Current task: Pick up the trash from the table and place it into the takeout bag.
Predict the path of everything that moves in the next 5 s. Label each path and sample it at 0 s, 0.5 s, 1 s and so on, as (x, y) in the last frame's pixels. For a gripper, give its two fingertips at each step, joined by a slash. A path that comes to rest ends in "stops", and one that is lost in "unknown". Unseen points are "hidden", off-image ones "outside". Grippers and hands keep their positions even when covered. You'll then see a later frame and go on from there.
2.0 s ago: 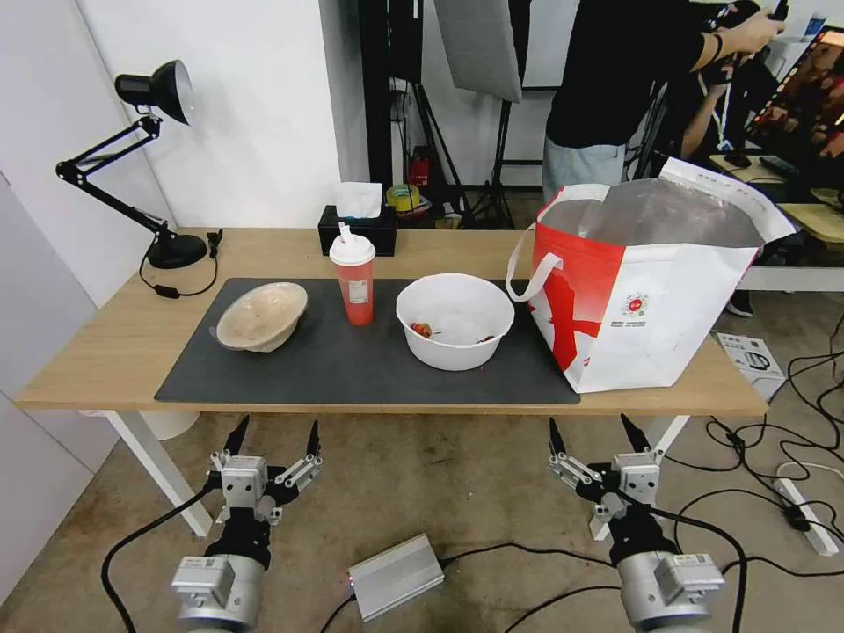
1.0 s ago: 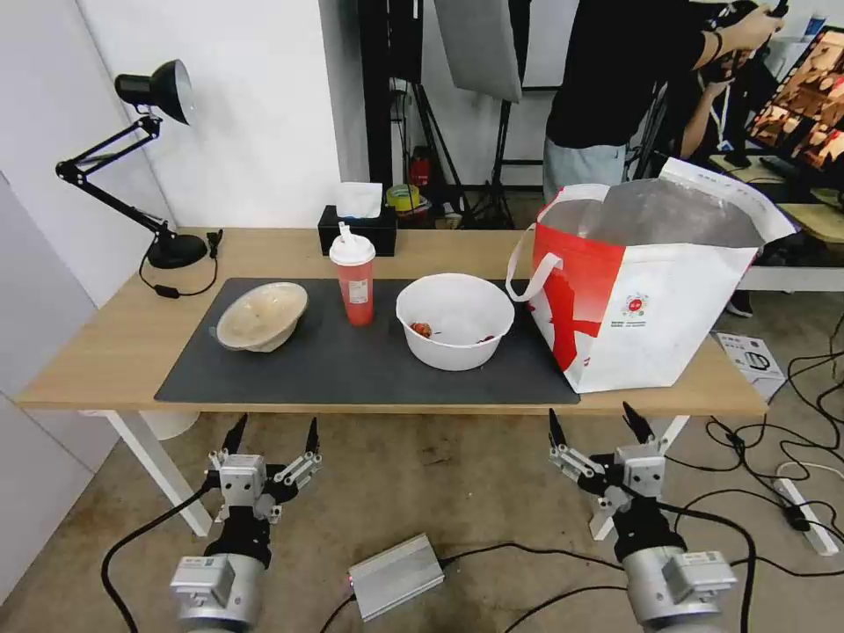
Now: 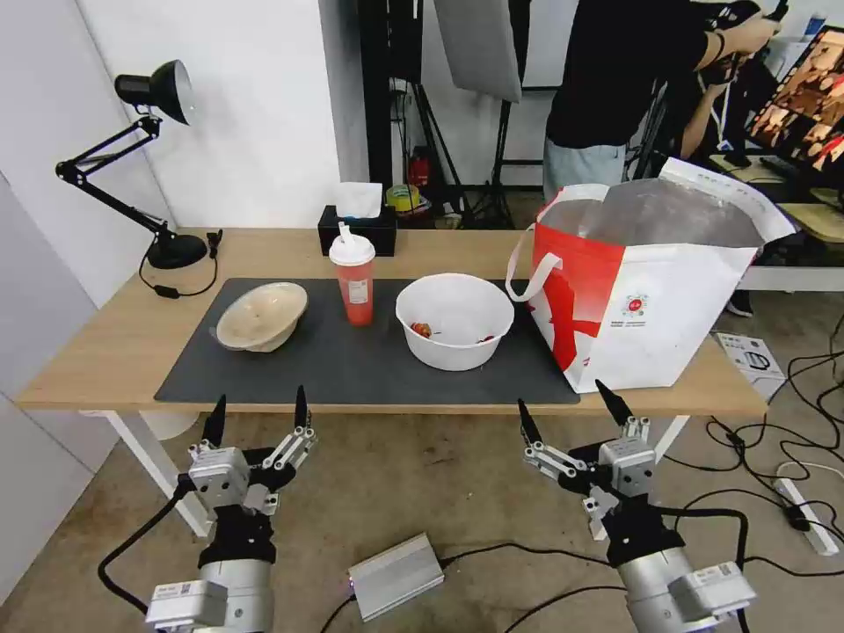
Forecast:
robot's left gripper: (223, 403)/(303, 391) (230, 409)/(308, 398) (225, 413)/(304, 400) (233, 415)/(310, 404) (232, 416)/(310, 404) (233, 418)/(310, 405) (232, 419)/(309, 405) (233, 421)/(310, 406) stops
robot's right gripper: (600, 384)/(522, 402) (584, 364)/(511, 391) (575, 334)/(508, 373) (565, 314)/(505, 359) (541, 312)/(492, 364) (523, 314)/(485, 370) (511, 300)/(479, 358) (486, 310)/(465, 372) (469, 307)/(455, 369) (450, 312)/(439, 371) (440, 316)/(428, 372)

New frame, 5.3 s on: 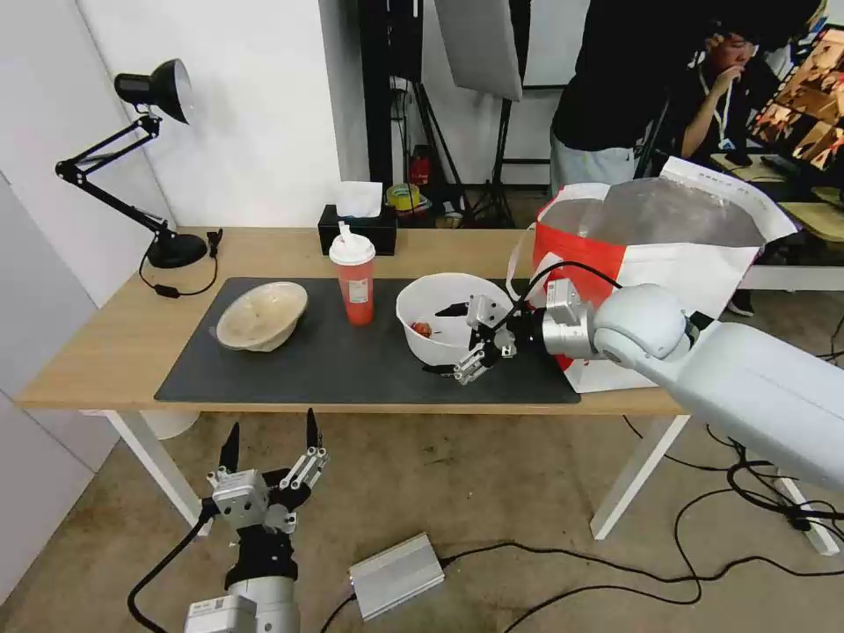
robot's right gripper: (439, 314)/(426, 369) (439, 312)/(422, 363) (446, 316)/(427, 364) (449, 318)/(430, 364) (448, 331)/(434, 364) (443, 348)/(439, 359) (442, 353)/(441, 353) (446, 349)/(446, 349) (454, 326)/(454, 326) (460, 295)/(460, 295) (462, 280)/(462, 280)

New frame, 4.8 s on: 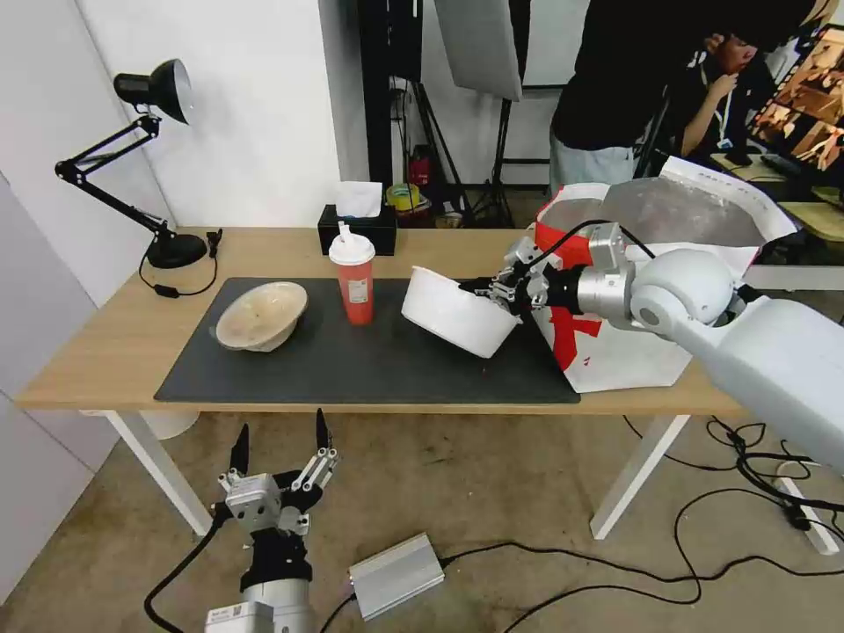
white plastic bowl: (460, 311) (455, 295) (450, 261) (453, 222) (471, 176) (512, 146) (554, 116) (595, 100) (628, 137) (645, 172) (646, 196)
robot's right gripper: (462, 287)/(462, 287) (462, 264)/(462, 264) (462, 226)/(462, 226) (471, 173)/(471, 173) (489, 121)/(488, 121) (524, 66)/(524, 66) (584, 27)/(583, 27) (640, 33)/(640, 33) (673, 83)/(673, 83) (691, 127)/(691, 127) (690, 148)/(690, 148)

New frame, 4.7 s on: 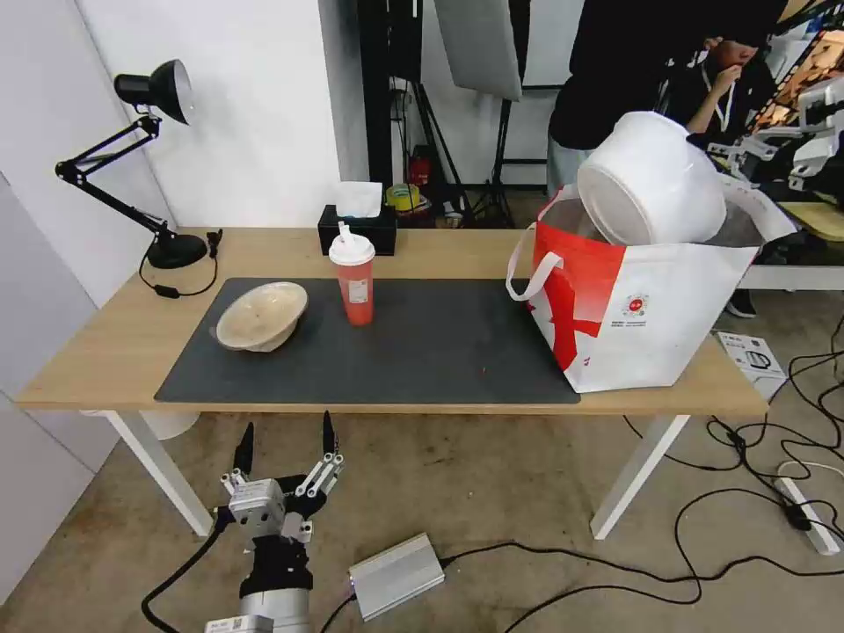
white plastic bowl: (650, 186) (644, 203) (638, 216) hidden hidden hidden hidden hidden hidden hidden hidden
robot's right gripper: (691, 139)/(691, 139) (684, 158)/(683, 158) (671, 176)/(671, 176) (684, 166)/(657, 182) (700, 156)/(651, 186) (674, 147)/(616, 173) (653, 193)/(583, 205) (629, 293)/(558, 297) (608, 377)/(537, 382) (591, 408)/(521, 415) (586, 421)/(516, 428)

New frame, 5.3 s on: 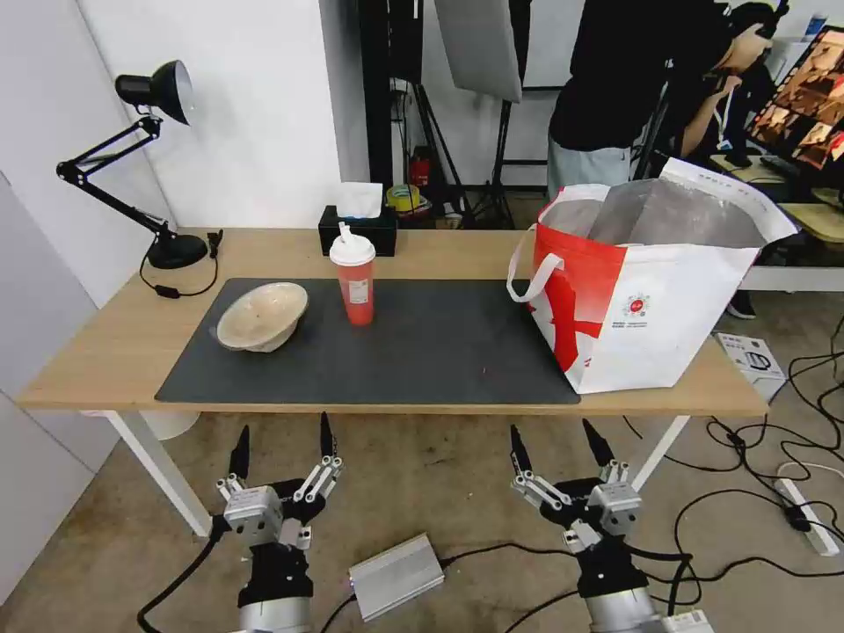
robot's right gripper: (585, 422)/(515, 429) (557, 411)/(488, 430) (523, 385)/(458, 420) (498, 353)/(441, 391) (472, 324)/(420, 354) (442, 309)/(393, 336) (416, 288)/(366, 312) (395, 280)/(344, 303) (406, 280)/(354, 299) (409, 278)/(358, 293) (406, 280)/(357, 292)

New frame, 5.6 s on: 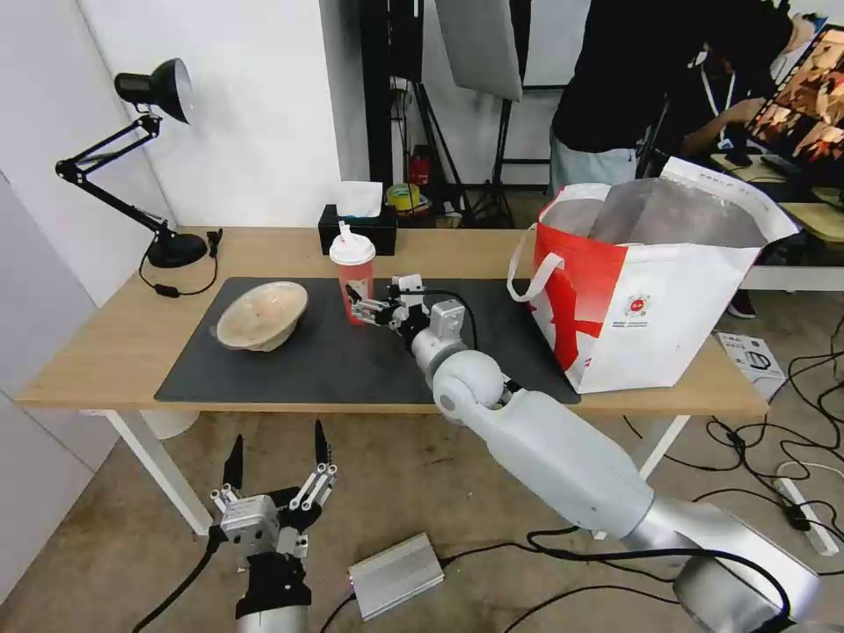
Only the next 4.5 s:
red cup with white lid: (355, 277) (355, 277) (355, 277) (355, 277) (355, 277) (355, 277) (355, 277) (352, 277) (366, 259) (385, 236)
robot's right gripper: (397, 277)/(348, 287) (386, 278)/(337, 288) (379, 274)/(330, 285) (382, 275)/(335, 284) (379, 266)/(333, 274) (372, 262)/(326, 270) (375, 274)/(330, 282) (362, 282)/(340, 286) (356, 271)/(353, 272) (383, 243)/(380, 244)

